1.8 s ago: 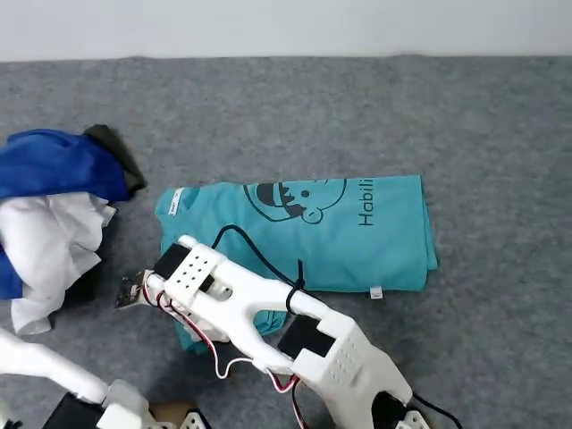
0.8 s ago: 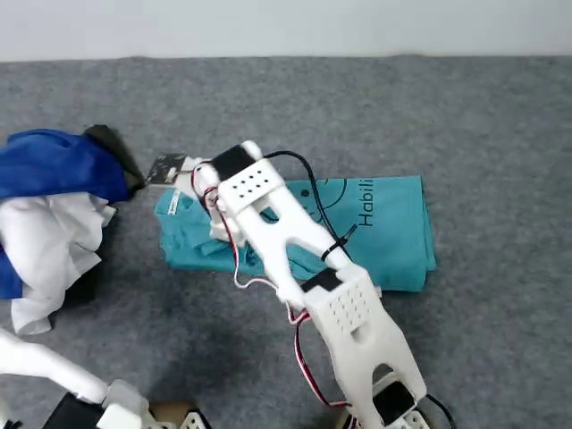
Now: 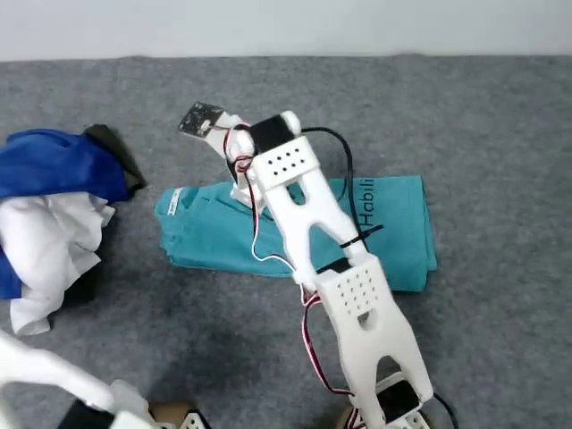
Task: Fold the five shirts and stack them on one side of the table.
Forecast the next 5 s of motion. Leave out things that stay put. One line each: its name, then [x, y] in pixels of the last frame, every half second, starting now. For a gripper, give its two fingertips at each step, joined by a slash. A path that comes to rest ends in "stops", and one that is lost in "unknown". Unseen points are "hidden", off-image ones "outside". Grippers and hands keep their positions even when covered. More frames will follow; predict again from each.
teal printed shirt: [299, 231] [299, 231] [299, 231] [299, 231] [299, 231] [299, 231] [299, 231] [299, 231] [302, 226] [305, 221] [305, 221]
left gripper: outside [20, 320]/[29, 319] [28, 322]/[36, 321] [34, 324]/[43, 322] stops
right gripper: [241, 204]/[255, 190] [318, 190]/[334, 181] [347, 190]/[368, 186] [361, 193]/[383, 191] [376, 192]/[399, 190] [384, 200]/[406, 199] [390, 194]/[411, 194] [396, 192]/[408, 192] [404, 184]/[413, 184] [408, 177]/[420, 178] [406, 176]/[427, 178]

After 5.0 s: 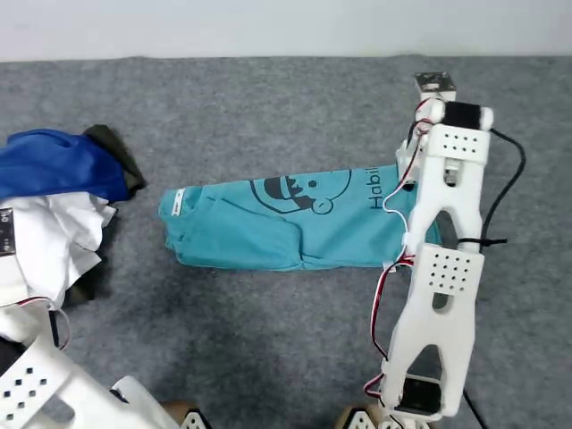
teal printed shirt: [305, 221] [305, 221] [314, 220] [348, 219] [339, 219] [307, 218] [284, 219] [282, 218] [282, 218] [281, 221] [280, 226]
right gripper: [406, 176]/[427, 178] [409, 185]/[423, 186] [422, 193]/[430, 194] [457, 194]/[464, 195] [413, 181]/[420, 179] [331, 170]/[337, 166] [246, 188]/[251, 183] [273, 190]/[280, 183] [306, 191]/[313, 182] [273, 211]/[277, 205] [234, 220]/[240, 212]

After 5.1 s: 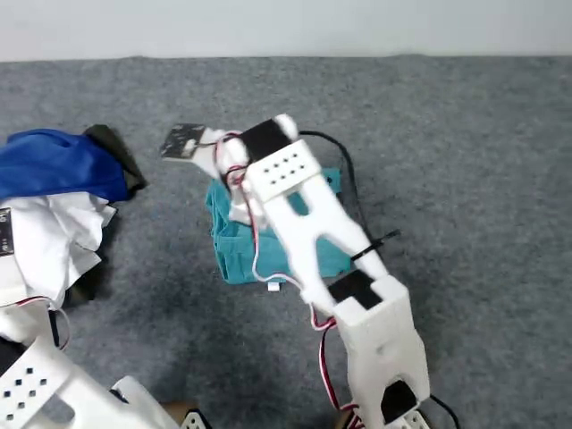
teal printed shirt: [280, 226] [280, 227] [279, 228] [279, 229] [279, 229] [279, 229] [280, 229] [303, 222] [325, 207] stops
left gripper: [34, 324]/[43, 322] [34, 324]/[43, 322] [34, 324]/[43, 322] [34, 324]/[43, 322] [34, 324]/[43, 322] [34, 324]/[43, 321] [38, 322]/[47, 320] [47, 318]/[55, 317] stops
right gripper: [240, 214]/[248, 204] [240, 248]/[247, 240] [233, 258]/[239, 250] [245, 247]/[253, 239] [285, 218]/[299, 211] [309, 216]/[327, 212] [312, 219]/[323, 216] [339, 206]/[345, 202] [357, 185]/[361, 177] [344, 174]/[362, 170] [319, 182]/[342, 183]

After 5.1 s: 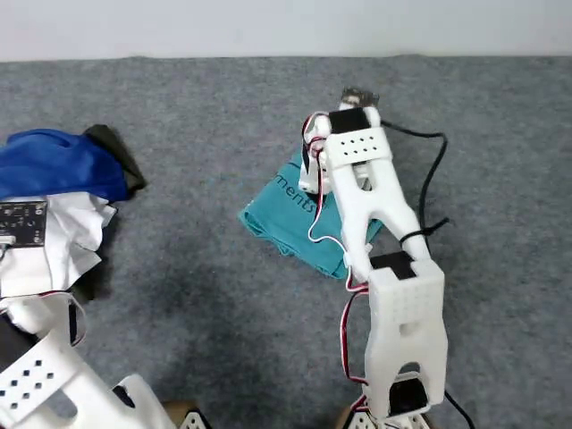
teal printed shirt: [322, 206] [339, 208] [355, 211] [426, 226] [484, 241] [494, 245] stops
royal blue shirt: [47, 183] [47, 183] [47, 183] [47, 183] [47, 183] [47, 183] [47, 183] [47, 183] [47, 183] [46, 177] [45, 161]
right gripper: [313, 185]/[337, 187] [339, 190]/[356, 191] [364, 195]/[374, 196] [442, 205]/[449, 206] [505, 217]/[514, 220] [502, 211]/[513, 216] [459, 223]/[470, 227] [462, 215]/[472, 218] [467, 225]/[477, 226] [454, 249]/[463, 249] [449, 250]/[458, 249]

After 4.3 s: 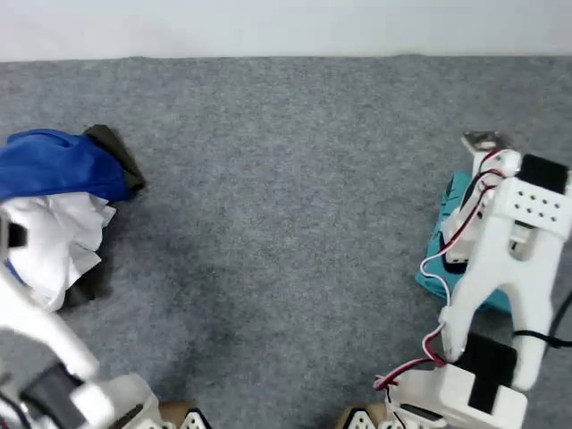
royal blue shirt: [47, 183] [45, 167] [44, 151] [61, 130] [166, 109] [281, 166] [256, 191] [237, 199] [223, 203] [217, 204] [213, 204]
left gripper: outside outside outside [30, 94]/[37, 95] [129, 56]/[138, 58] [211, 97]/[218, 101] [157, 170]/[163, 173] [119, 201]/[126, 205] [152, 198]/[161, 205] [229, 191]/[243, 200] [284, 184]/[302, 195]
right gripper: [457, 248]/[466, 248] [451, 249]/[460, 249] [445, 250]/[454, 250] [441, 251]/[450, 250] [441, 251]/[450, 250] [441, 251]/[450, 250] [408, 247]/[417, 245] [387, 245]/[395, 241] [406, 247]/[414, 245] [437, 251]/[446, 250] [459, 254]/[468, 254]

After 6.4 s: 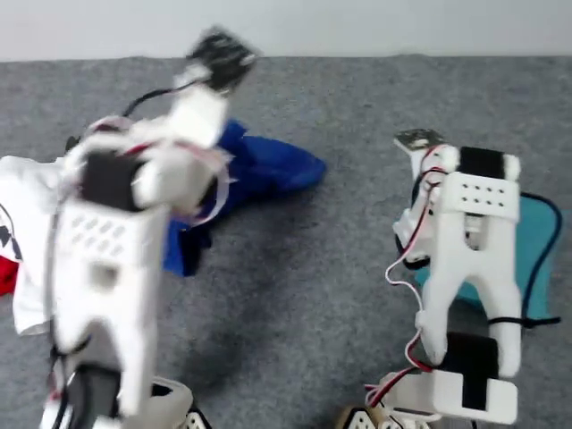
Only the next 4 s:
royal blue shirt: [223, 183] [192, 215] [175, 221] [162, 223] [161, 223] [159, 223] [156, 224] [156, 227] [170, 228]
left gripper: [198, 174]/[206, 179] [103, 233]/[110, 235] [65, 257]/[72, 257] [48, 267]/[56, 266] [47, 269]/[55, 267] [47, 269]/[55, 267] [49, 271]/[56, 269] [55, 278]/[62, 277] [66, 273]/[73, 271]
right gripper: [414, 244]/[422, 241] [344, 228]/[360, 218] [255, 219]/[273, 203] [200, 197]/[218, 178] [199, 192]/[217, 173] [209, 214]/[226, 196] [207, 231]/[219, 215] [213, 224]/[219, 218] [241, 212]/[247, 206]

